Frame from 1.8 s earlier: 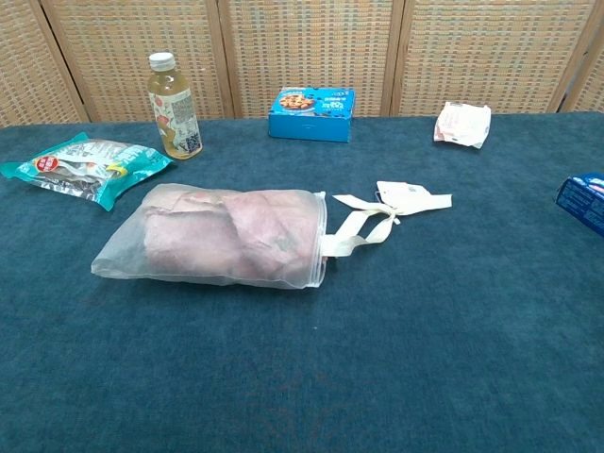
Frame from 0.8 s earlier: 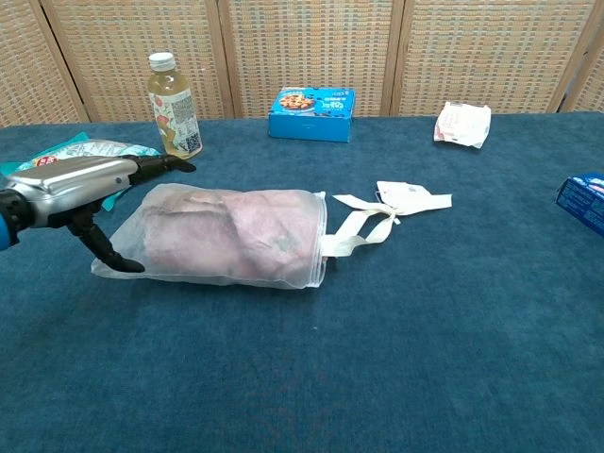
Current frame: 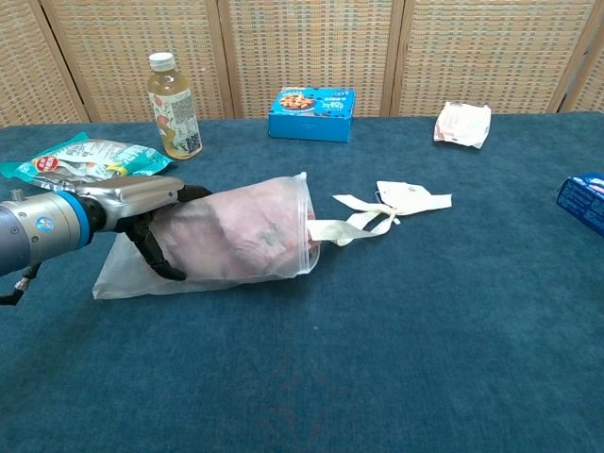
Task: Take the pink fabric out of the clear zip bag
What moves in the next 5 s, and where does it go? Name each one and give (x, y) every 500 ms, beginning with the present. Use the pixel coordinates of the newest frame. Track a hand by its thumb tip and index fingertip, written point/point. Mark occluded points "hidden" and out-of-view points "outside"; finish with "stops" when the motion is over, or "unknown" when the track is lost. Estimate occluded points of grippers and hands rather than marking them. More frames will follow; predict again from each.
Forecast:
clear zip bag: (211, 241) (210, 235) (274, 147) (316, 119) (327, 103) (334, 79) (345, 70) (354, 64) (357, 59) (356, 51) (354, 43)
pink floral fabric: (230, 233) (229, 229) (290, 136) (329, 106) (338, 87) (344, 62) (356, 54) (366, 49) (368, 44) (367, 36) (366, 29)
left robot hand: (185, 277)/(222, 202) (192, 260)/(217, 199) (248, 199)/(254, 113) (288, 184)/(277, 98) (305, 168)/(284, 88) (313, 143)/(290, 61) (322, 136)/(302, 50) (329, 131)/(311, 44) (334, 127)/(311, 40) (340, 116)/(312, 30) (339, 107)/(310, 20)

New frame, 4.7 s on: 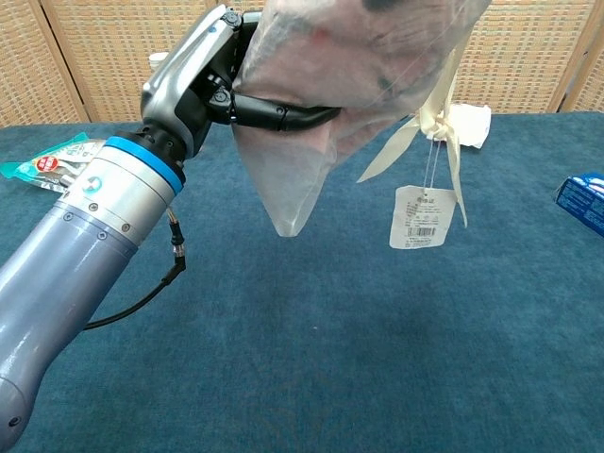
clear zip bag: (354, 47) (355, 40) (343, 56) (273, 110) (249, 196) (282, 233) (304, 257) (307, 256) (313, 251) (283, 240) (143, 200)
pink floral fabric: (365, 33) (366, 26) (355, 44) (287, 106) (276, 196) (309, 229) (331, 249) (335, 249) (340, 242) (351, 235) (405, 211)
left robot hand: (341, 110)/(311, 26) (338, 105)/(310, 16) (312, 126)/(288, 24) (229, 164)/(231, 68) (185, 226)/(200, 103) (161, 249)/(199, 137) (155, 267)/(208, 168) (206, 276)/(250, 182) (219, 268)/(264, 184) (216, 259)/(257, 177) outside
right robot hand: (366, 6)/(354, 0) outside (342, 17)/(330, 0) (304, 76)/(291, 33) (299, 189)/(283, 144) (328, 217)/(311, 175) (347, 235)/(330, 195) (353, 235)/(336, 194) (363, 229)/(343, 187) (374, 222)/(357, 180) (417, 191)/(408, 146)

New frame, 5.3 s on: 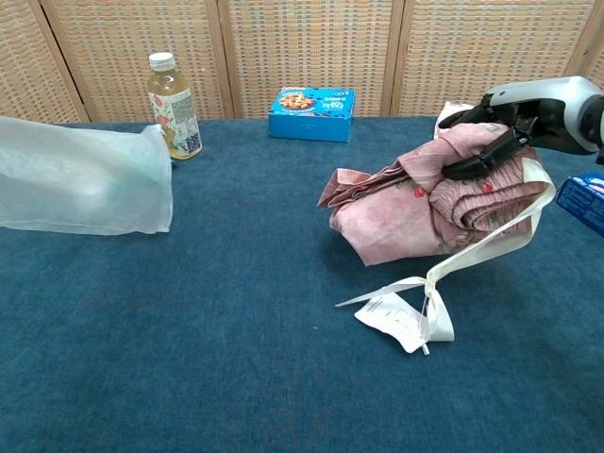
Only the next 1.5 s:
clear zip bag: (59, 176) (28, 191) stops
pink floral fabric: (438, 197) (435, 244) (440, 249) (440, 249)
right robot hand: (444, 173)/(439, 126) (461, 188)/(437, 97) (563, 170)/(531, 36) outside

